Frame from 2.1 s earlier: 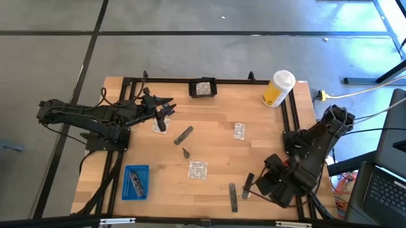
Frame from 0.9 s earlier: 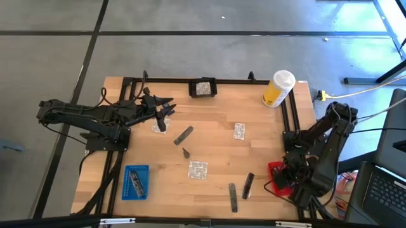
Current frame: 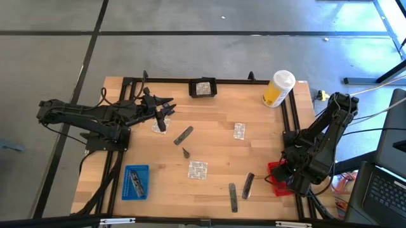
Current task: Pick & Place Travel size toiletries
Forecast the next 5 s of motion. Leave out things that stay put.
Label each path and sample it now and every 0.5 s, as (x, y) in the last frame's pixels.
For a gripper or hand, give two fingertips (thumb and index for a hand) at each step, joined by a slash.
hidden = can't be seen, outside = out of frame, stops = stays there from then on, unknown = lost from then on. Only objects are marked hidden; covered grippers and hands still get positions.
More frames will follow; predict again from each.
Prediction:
robot's right gripper: (282, 168)/(287, 166) (281, 169)/(287, 166) (278, 160)/(282, 158) (257, 143)/(259, 140) (253, 134)/(257, 130) (243, 140)/(247, 136) (234, 153)/(238, 146) (225, 149)/(229, 142) (226, 149)/(229, 142) (230, 133)/(233, 128) (226, 129)/(230, 123)

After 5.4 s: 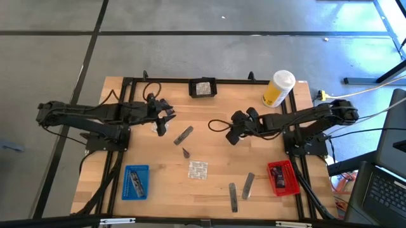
robot's left gripper: (173, 108)/(176, 115) (162, 110)/(167, 117) (156, 118)/(162, 122) (151, 124)/(158, 127) (147, 122)/(156, 124) (150, 129)/(158, 130) (150, 128)/(157, 129) (151, 129)/(156, 130) (153, 128)/(154, 128) stops

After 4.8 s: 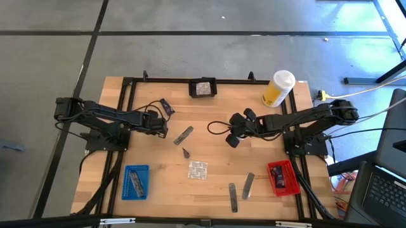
white printed sachet: hidden hidden (182, 113) (185, 103) (192, 87) (202, 79) (203, 80) (202, 84) (203, 86) stops
human hand: outside outside outside outside outside outside (168, 223)/(171, 214) (170, 221)/(173, 211) (178, 216)/(176, 209) stops
robot's left gripper: (155, 129)/(155, 129) (156, 128)/(156, 128) (175, 120)/(175, 121) (187, 108)/(187, 108) (189, 88)/(189, 88) (198, 82)/(198, 82) (198, 78)/(198, 78) (196, 83)/(196, 83) (198, 83)/(198, 85) (199, 80)/(200, 83) (199, 80)/(200, 83)

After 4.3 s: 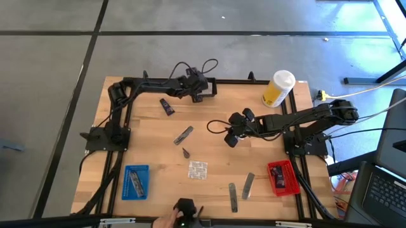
robot's left gripper: (200, 81)/(201, 84) (199, 80)/(199, 83) (198, 78)/(199, 81) (188, 85)/(190, 89) (180, 99)/(181, 103) (176, 125)/(177, 129) (172, 134)/(173, 138) (168, 124)/(172, 130) (172, 126)/(177, 132) (173, 133)/(178, 138) (174, 136)/(180, 141)

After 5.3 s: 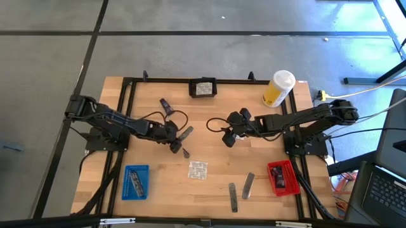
long gray packet: (183, 136) (183, 136) (183, 136) (183, 136) (183, 136) (184, 137) (184, 138) (184, 139) (184, 140) (185, 141) (187, 143)
robot's left gripper: (174, 138)/(180, 144) (173, 140)/(179, 145) (173, 142)/(177, 147) (172, 142)/(176, 146) (173, 141)/(174, 143) (173, 142)/(173, 142) (175, 141)/(175, 141) (174, 143)/(174, 143) (175, 144)/(175, 144) stops
robot's right gripper: (221, 128)/(226, 122) (221, 128)/(226, 122) (221, 128)/(226, 122) (221, 129)/(226, 122) (221, 129)/(226, 122) (221, 129)/(226, 122) (221, 128)/(226, 122) (220, 133)/(224, 126) (219, 133)/(222, 126) (214, 138)/(216, 130) (205, 139)/(206, 131)

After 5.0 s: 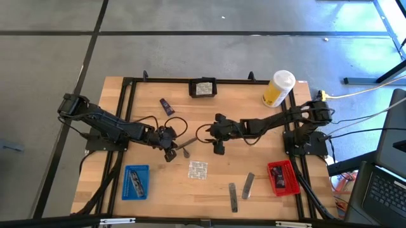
long gray packet: (187, 143) (187, 143) (187, 144) (187, 144) (188, 145) (187, 147) (187, 146) (186, 146) (185, 146) (178, 143) (172, 137)
robot's left gripper: (177, 146)/(177, 146) (177, 147)/(177, 147) (177, 147)/(177, 147) (177, 146)/(177, 146) (176, 145)/(178, 151) (174, 144)/(176, 153) (179, 145)/(180, 152) (180, 147)/(180, 148) (180, 148)/(180, 148) (172, 146)/(172, 146) (161, 146)/(161, 146)
robot's right gripper: (205, 139)/(206, 131) (200, 141)/(200, 134) (196, 142)/(196, 137) (196, 141)/(196, 141) (198, 144)/(198, 144) (199, 144)/(199, 144) (197, 144)/(197, 144) (197, 144)/(197, 144) (201, 144)/(200, 141) (212, 131)/(213, 123) (216, 119)/(218, 114)

